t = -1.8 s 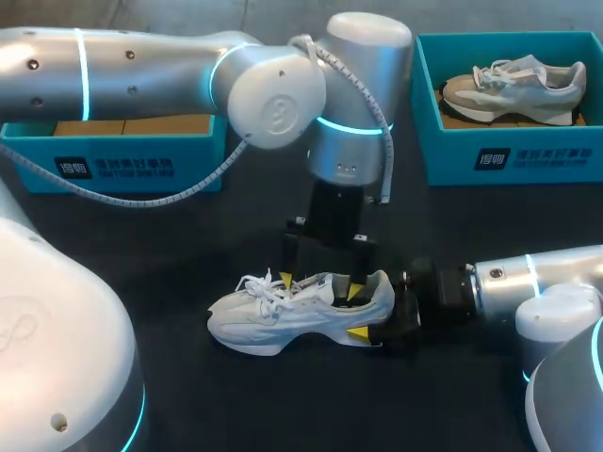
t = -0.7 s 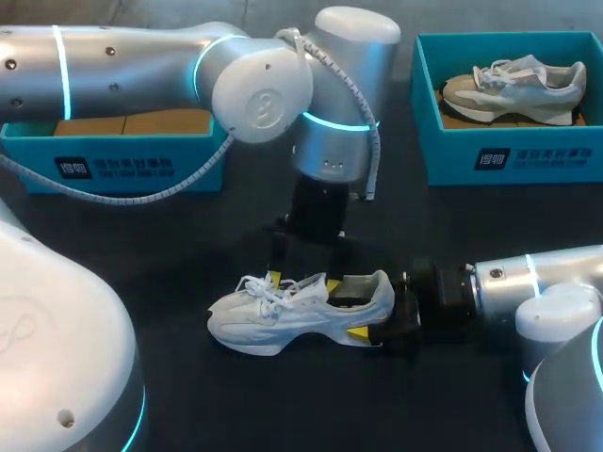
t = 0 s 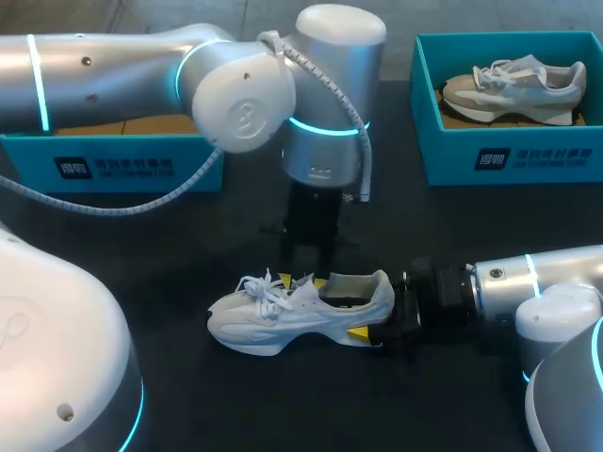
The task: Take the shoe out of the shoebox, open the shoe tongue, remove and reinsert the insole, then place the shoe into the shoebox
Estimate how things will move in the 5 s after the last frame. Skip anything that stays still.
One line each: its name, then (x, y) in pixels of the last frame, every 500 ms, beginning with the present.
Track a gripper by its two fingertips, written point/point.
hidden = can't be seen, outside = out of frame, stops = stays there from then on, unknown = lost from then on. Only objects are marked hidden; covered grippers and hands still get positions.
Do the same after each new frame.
robot's left gripper: (291, 286)/(311, 288) (298, 288)/(301, 288) (285, 290)/(287, 290) (250, 294)/(252, 294) (235, 306)/(237, 306) (225, 302)/(247, 300) (223, 261)/(250, 263) (255, 239)/(256, 240) (272, 239)/(273, 239) (283, 236)/(283, 237) (301, 267)/(301, 268)

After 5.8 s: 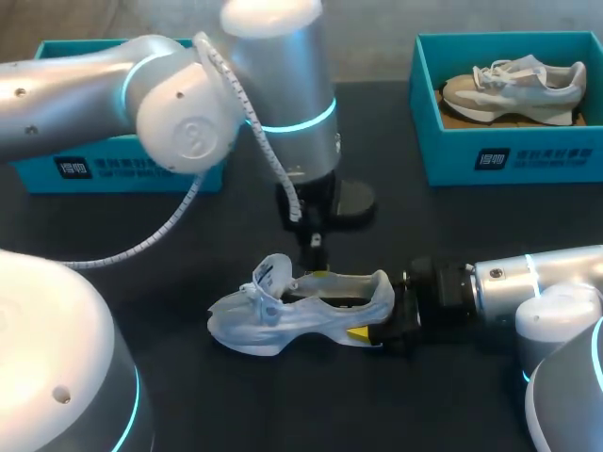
robot's left gripper: (320, 275)/(320, 276) (337, 290)/(337, 291) (330, 306)/(330, 307) (320, 312)/(320, 312) (316, 323)/(316, 324) (316, 320)/(315, 331) (316, 316)/(315, 329) (316, 311)/(317, 323) (316, 303)/(316, 312) (320, 301)/(321, 305) (318, 298)/(318, 301)

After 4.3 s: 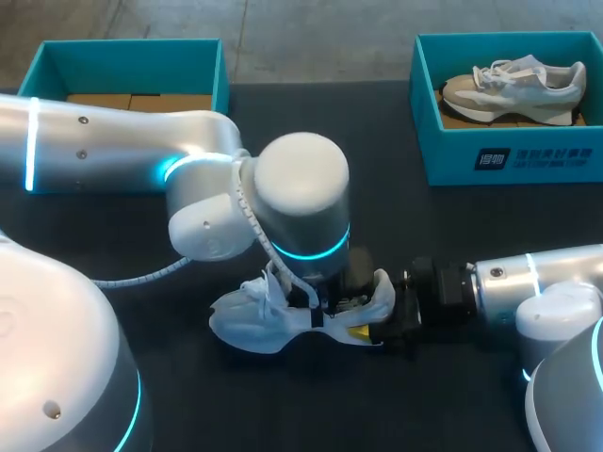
blue and black insole: (303, 318) (304, 313) (304, 308) stops
robot's left gripper: (318, 304)/(319, 308) (321, 298)/(321, 302) (313, 295)/(312, 297) (312, 297)/(311, 300) (314, 299)/(314, 302) (319, 281)/(319, 298) (326, 282)/(326, 301) (333, 289)/(333, 310) (342, 291)/(343, 309) (343, 297)/(344, 302) (342, 304)/(342, 304)

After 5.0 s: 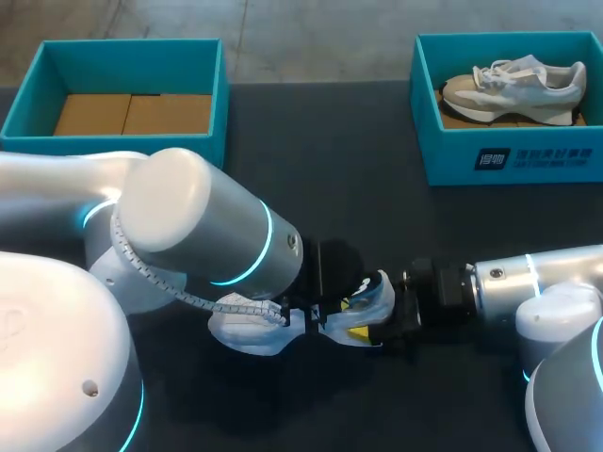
blue and black insole: (305, 307) (305, 307) (305, 307) (305, 307) (305, 308) (306, 308) (307, 307) (309, 305) (310, 302) (313, 298) (315, 299)
robot's left gripper: (342, 304)/(342, 304) (340, 303)/(340, 304) (341, 298)/(341, 298) (338, 300)/(338, 301) (338, 292)/(341, 316) (348, 289)/(352, 310) (351, 287)/(355, 304) (354, 287)/(357, 300) (361, 289)/(362, 291) (364, 281)/(364, 283) (368, 279)/(370, 289)

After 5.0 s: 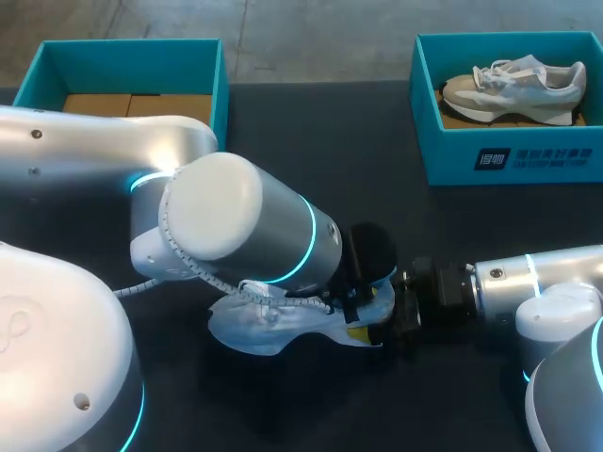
blue and black insole: (315, 299) (315, 299) (315, 300) (314, 300) (315, 300) (318, 299) (327, 294) (339, 283) (348, 262) (354, 238) (360, 213)
robot's left gripper: (368, 279)/(370, 289) (360, 281)/(365, 297) (358, 279)/(363, 297) (358, 277)/(362, 294) (356, 279)/(360, 293) (362, 286)/(363, 289) (369, 281)/(370, 284) (381, 270)/(382, 273) (393, 244)/(394, 247) (396, 220)/(397, 223) (395, 189)/(396, 192)

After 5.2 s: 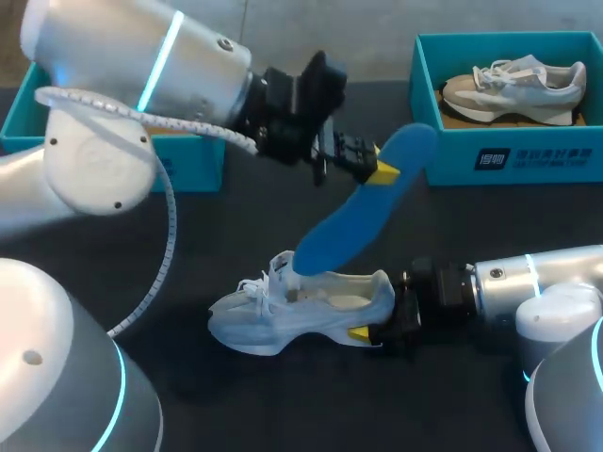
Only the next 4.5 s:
blue and black insole: (363, 203) (350, 191) (352, 189) (359, 177) (354, 162) (340, 146) (325, 131) (327, 121) (327, 123) (308, 140)
robot's left gripper: (394, 173)/(395, 176) (378, 159)/(378, 161) (379, 158)/(379, 160) (386, 141)/(386, 143) (376, 121)/(377, 123) (349, 100)/(349, 101) (338, 76)/(337, 78) (342, 65)/(341, 67) (337, 63)/(336, 64) (315, 83)/(314, 84)

